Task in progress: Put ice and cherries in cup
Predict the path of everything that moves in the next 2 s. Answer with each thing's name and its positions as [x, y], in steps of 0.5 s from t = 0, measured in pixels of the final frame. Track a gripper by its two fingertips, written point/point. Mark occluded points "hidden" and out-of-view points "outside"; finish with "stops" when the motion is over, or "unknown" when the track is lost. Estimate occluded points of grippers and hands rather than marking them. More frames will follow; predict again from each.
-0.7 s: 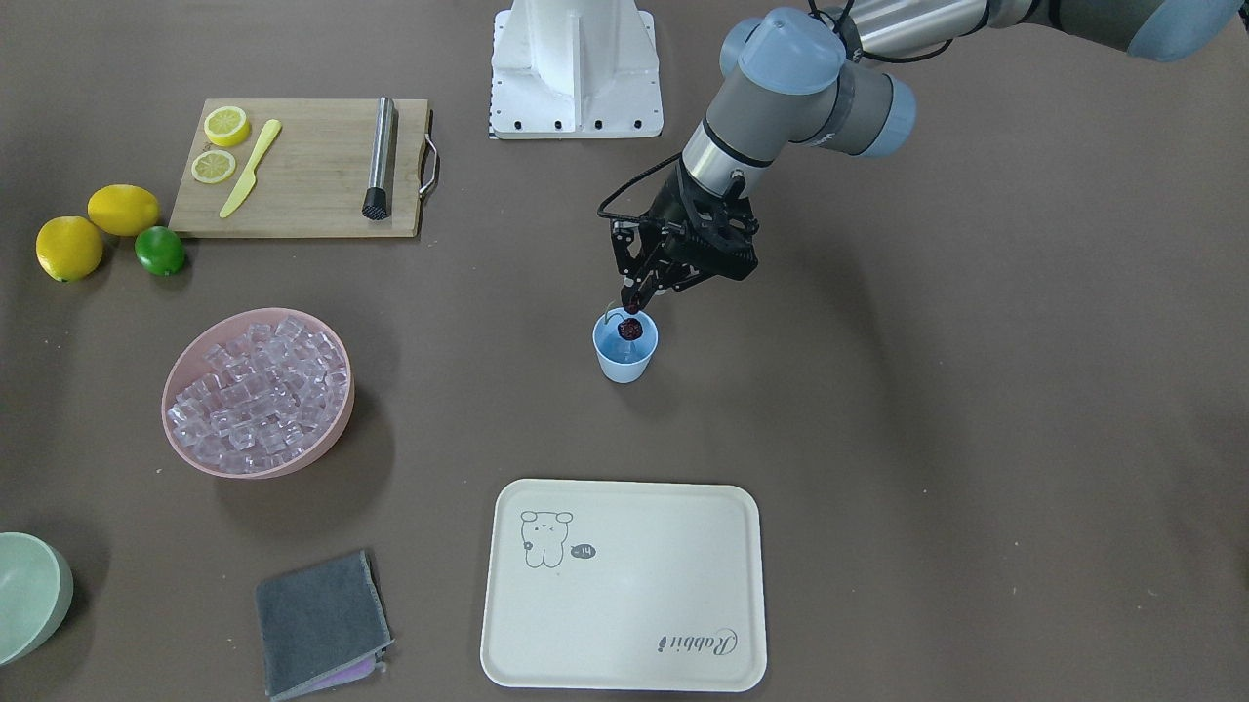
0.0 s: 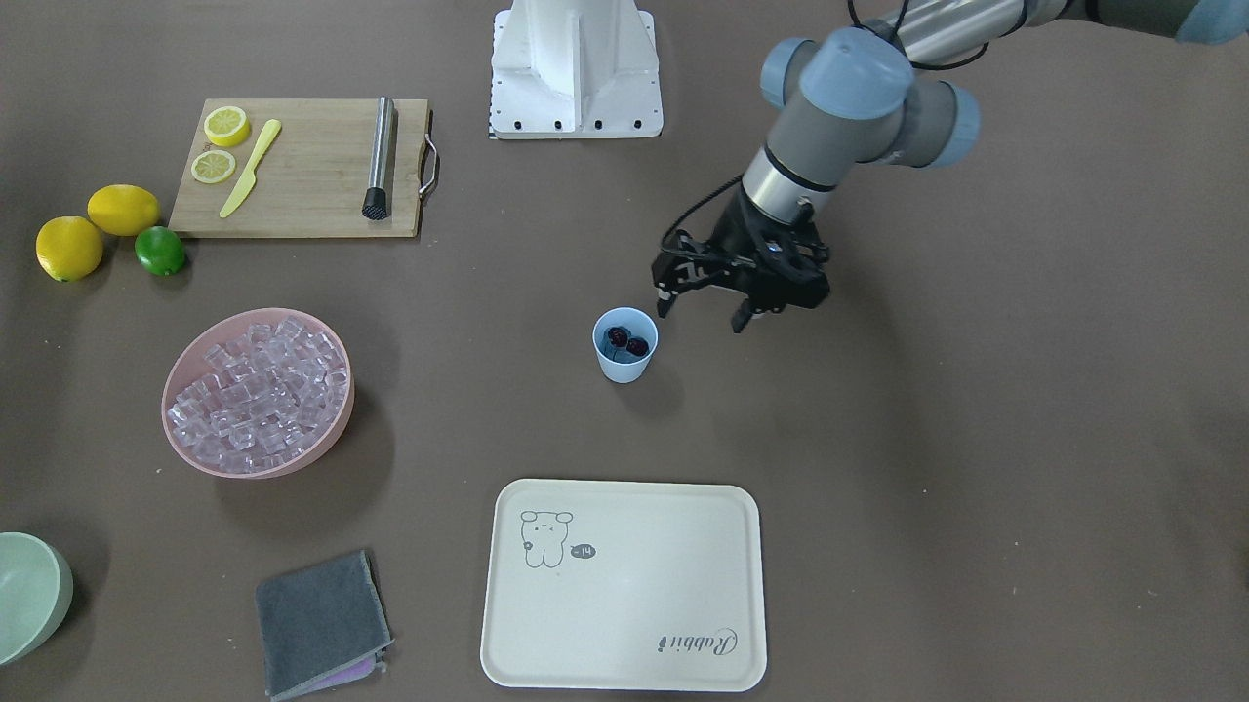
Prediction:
robot's left gripper: [725, 331]/[661, 316] [1159, 402]/[1078, 393] outside outside outside

